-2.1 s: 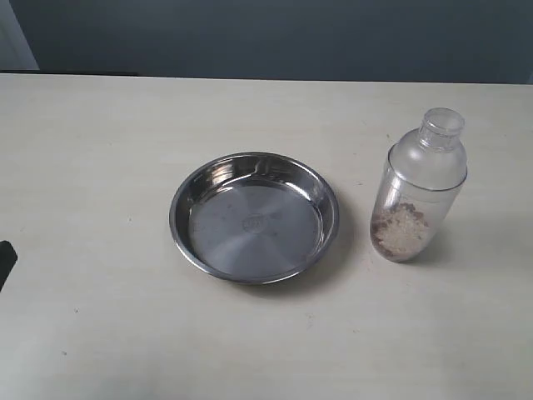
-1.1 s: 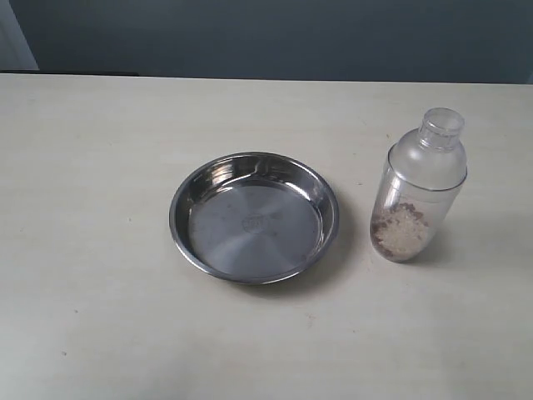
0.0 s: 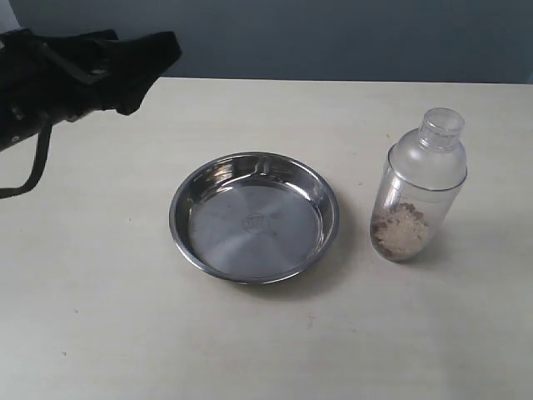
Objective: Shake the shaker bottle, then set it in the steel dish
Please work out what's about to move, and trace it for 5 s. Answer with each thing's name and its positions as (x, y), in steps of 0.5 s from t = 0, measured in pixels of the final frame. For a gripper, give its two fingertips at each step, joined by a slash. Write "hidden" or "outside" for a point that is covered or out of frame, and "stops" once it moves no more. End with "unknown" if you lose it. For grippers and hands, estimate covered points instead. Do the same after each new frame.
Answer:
clear shaker bottle: (418, 188) (418, 188) (418, 188) (418, 188) (418, 188) (418, 188) (419, 187) (421, 187) (421, 180) (422, 180) (420, 172)
robot's left gripper: (128, 26)/(181, 24) (228, 42)/(230, 42) (327, 151)/(359, 205) (359, 167)/(398, 219) (369, 168)/(410, 216) (380, 164)/(427, 217) (393, 172)/(447, 221) (401, 166)/(454, 215) (408, 158)/(463, 205) (422, 174)/(475, 223) (418, 162)/(470, 201)

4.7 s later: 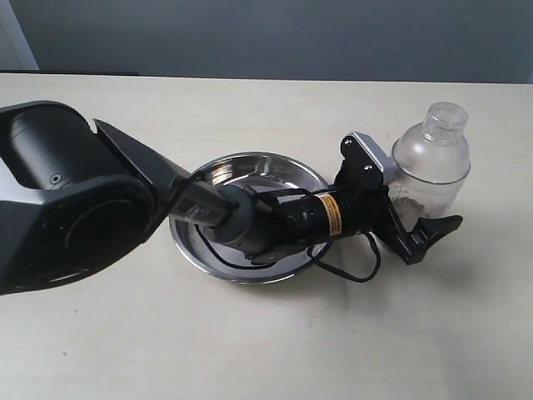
clear shaker bottle: (422, 180) (419, 166) (389, 101) (313, 61) (157, 55) (48, 80) (18, 141) (17, 159) (8, 133) (14, 131) (20, 129)
robot's left gripper: (423, 167)/(477, 216) (418, 161)/(468, 198) (410, 104)/(468, 137) (286, 65)/(353, 90) (108, 116)/(184, 129) (19, 149)/(102, 153) outside/(75, 83) outside/(56, 134) outside/(75, 126) (3, 143)/(83, 142) (11, 138)/(93, 148)

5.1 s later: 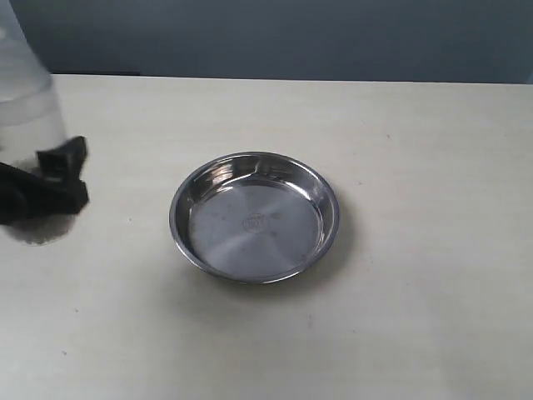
clear shaker bottle: (21, 129) (12, 133) (58, 138) (18, 138) (22, 61) (16, 10) (9, 13) (16, 7) (37, 10) (37, 10) (45, 17)
robot's left gripper: outside/(79, 142) (26, 132)/(107, 145) (31, 144)/(110, 156) outside/(66, 145) outside/(72, 54) outside (60, 9)/(129, 43) outside/(110, 9) outside/(90, 18) outside/(127, 9) outside/(77, 20)

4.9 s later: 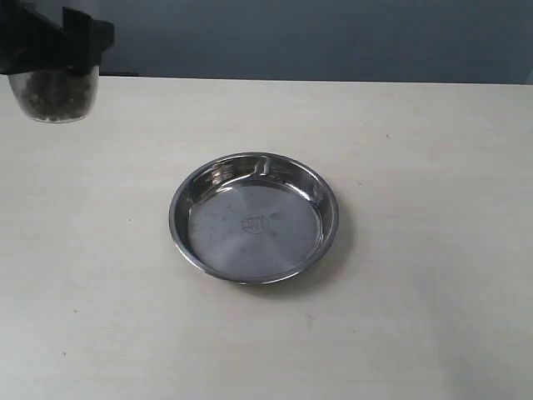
clear shaker bottle: (46, 15) (43, 23) (40, 32) (46, 38) (52, 43) (37, 15) (48, 42) (23, 20) (6, 39) (2, 90) (2, 57)
robot's left gripper: (24, 14)/(99, 21) (35, 11)/(109, 34) (25, 51)/(98, 59) (24, 65)/(96, 69) (54, 70)/(122, 81) (15, 23)/(90, 24) outside outside outside outside outside/(23, 82)

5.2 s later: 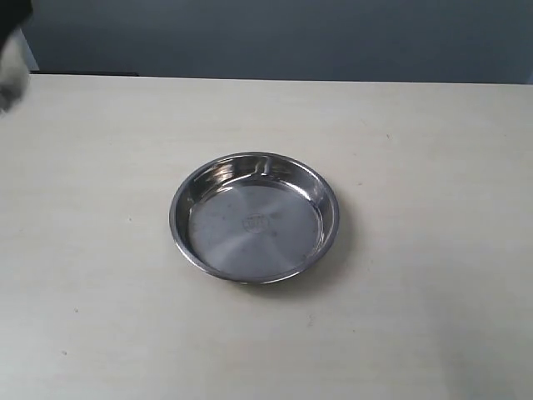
clear shaker bottle: (2, 21) (0, 25) (0, 121) (0, 98) (0, 75) (4, 99) (14, 76) (80, 70) (123, 41) (155, 75) (156, 90)
robot's left gripper: outside outside outside/(14, 84) outside outside/(16, 65) outside/(32, 100) outside/(59, 126) (107, 98)/(164, 131) (140, 54)/(193, 81) (166, 84)/(212, 107) (189, 95)/(229, 124)

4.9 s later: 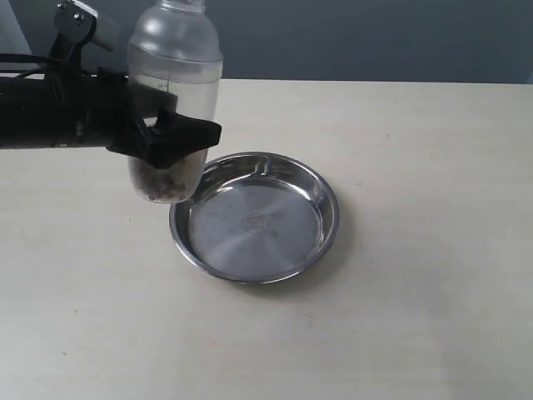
clear shaker bottle: (173, 93) (88, 76) (3, 58) (1, 47) (0, 42) (0, 93) (1, 63) (0, 45) (2, 75) (2, 115) (7, 125)
robot's left gripper: (182, 98)/(224, 124) outside/(164, 6) outside/(53, 66) outside outside/(30, 71) outside/(35, 93) outside/(25, 6) outside/(49, 98) outside/(60, 92) outside/(11, 112) outside/(14, 102)

